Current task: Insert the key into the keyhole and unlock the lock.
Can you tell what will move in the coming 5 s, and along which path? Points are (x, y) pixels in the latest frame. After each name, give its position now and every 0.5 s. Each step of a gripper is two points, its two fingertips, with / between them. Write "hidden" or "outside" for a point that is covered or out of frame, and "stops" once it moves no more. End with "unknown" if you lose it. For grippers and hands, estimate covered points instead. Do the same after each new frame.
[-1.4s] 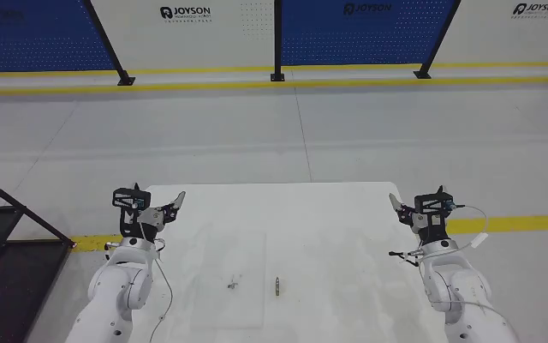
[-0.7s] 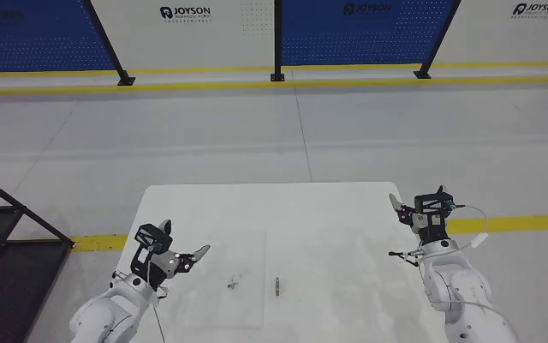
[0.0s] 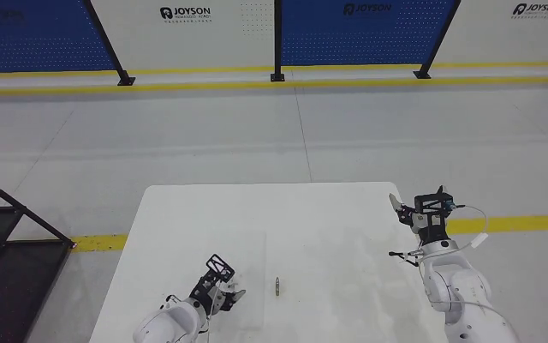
small silver key: (232, 284) hidden hidden hidden hidden hidden hidden (212, 268) (213, 279) (214, 286) (213, 286)
robot's left gripper: (215, 266)/(247, 296) (224, 272)/(245, 291) (228, 275)/(243, 289) (231, 279)/(239, 286) (231, 280)/(235, 284) (231, 278)/(231, 278) (225, 280)/(225, 280) (215, 262)/(216, 263) (217, 282)/(217, 282) (215, 286)/(215, 286) (215, 286)/(215, 286)
robot's right gripper: (388, 196)/(443, 190) (388, 196)/(443, 190) (388, 196)/(443, 190) (388, 196)/(443, 190) (388, 196)/(443, 190) (388, 196)/(443, 190) (388, 196)/(443, 190) (388, 196)/(443, 190) (354, 229)/(399, 204) (301, 302)/(321, 258) (271, 308)/(297, 266)

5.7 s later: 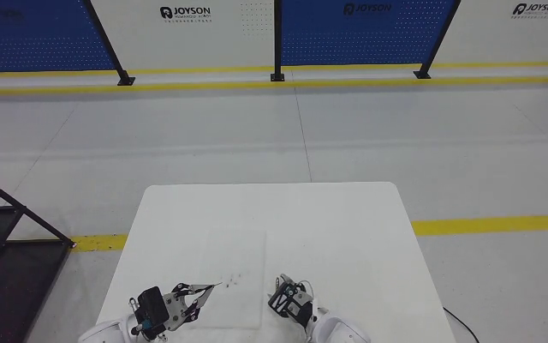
small silver key: (213, 286) (213, 286) (213, 286) (215, 284) (223, 277) (230, 271) (233, 265) (240, 257) (249, 250) (257, 246) (263, 245)
brass padlock: (277, 286) (279, 285) (281, 284) (284, 280) (274, 278) (267, 277) (272, 275) (280, 259) (286, 248) (289, 238) (289, 237)
robot's left gripper: (215, 286)/(215, 286) (215, 286)/(215, 286) (215, 286)/(215, 286) (215, 286)/(215, 286) (227, 288)/(227, 289) (223, 270)/(224, 270) (227, 266)/(227, 267) (234, 254)/(235, 255) (243, 248)/(243, 248) (249, 244)/(249, 245) (256, 243)/(256, 244)
robot's right gripper: (267, 297)/(285, 274) (271, 288)/(279, 277) (278, 280)/(279, 279) (282, 277)/(283, 276) (273, 265)/(274, 264) (266, 279)/(266, 278) (268, 278)/(269, 276) (281, 254)/(281, 253) (286, 242)/(285, 241) (289, 232)/(289, 231) (288, 233)/(287, 232)

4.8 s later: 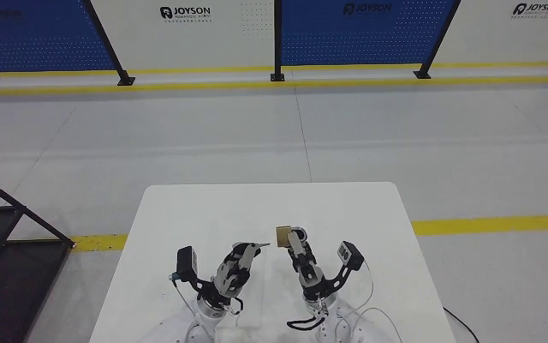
robot's left gripper: (253, 244)/(254, 244) (256, 243)/(257, 244) (256, 242)/(256, 242) (256, 241)/(256, 241) (257, 240)/(257, 241) (261, 241)/(261, 242) (259, 238)/(259, 238) (261, 239)/(261, 240) (252, 228)/(254, 265) (252, 238)/(253, 279) (261, 243)/(261, 260)
robot's right gripper: (289, 231)/(289, 231) (286, 235)/(285, 234) (287, 234)/(287, 233) (286, 234)/(286, 233) (284, 235)/(284, 235) (283, 238)/(282, 237) (278, 243)/(278, 242) (278, 243)/(278, 242) (283, 240)/(283, 239) (291, 239)/(291, 238) (284, 242)/(284, 241)

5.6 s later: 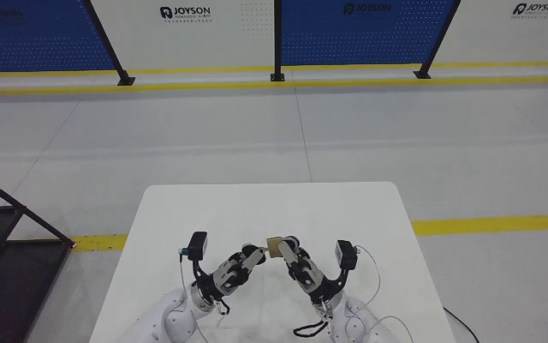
robot's left gripper: (262, 250)/(262, 250) (264, 251)/(264, 251) (266, 251)/(266, 251) (267, 252)/(267, 253) (268, 256)/(268, 257) (270, 255)/(270, 256) (268, 254)/(268, 255) (266, 245)/(268, 269) (267, 247)/(268, 261) (268, 254)/(268, 254) (267, 252)/(268, 252)

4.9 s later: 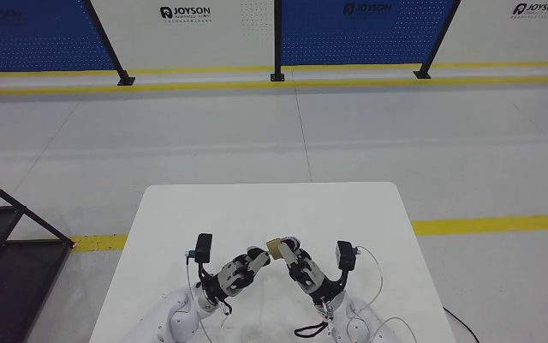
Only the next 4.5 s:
small silver key: (270, 252) (270, 251) (270, 250) (271, 250) (270, 250) (274, 243) (261, 265) (255, 273) (256, 269) (257, 268)
brass padlock: (281, 247) (281, 246) (282, 246) (282, 246) (284, 245) (288, 238) (267, 258) (256, 265) (257, 257) (258, 256)
robot's left gripper: (268, 252)/(268, 253) (268, 249)/(268, 249) (269, 250)/(269, 250) (267, 250)/(268, 250) (267, 249)/(268, 250) (229, 235)/(258, 277) (178, 239)/(210, 281) stops
robot's right gripper: (278, 244)/(278, 243) (277, 245)/(277, 244) (279, 243)/(279, 242) (279, 243)/(279, 243) (279, 243)/(279, 243) (290, 232)/(291, 231) (258, 256)/(259, 255) (252, 268)/(253, 267) (237, 278)/(269, 259) (261, 300)/(279, 262)

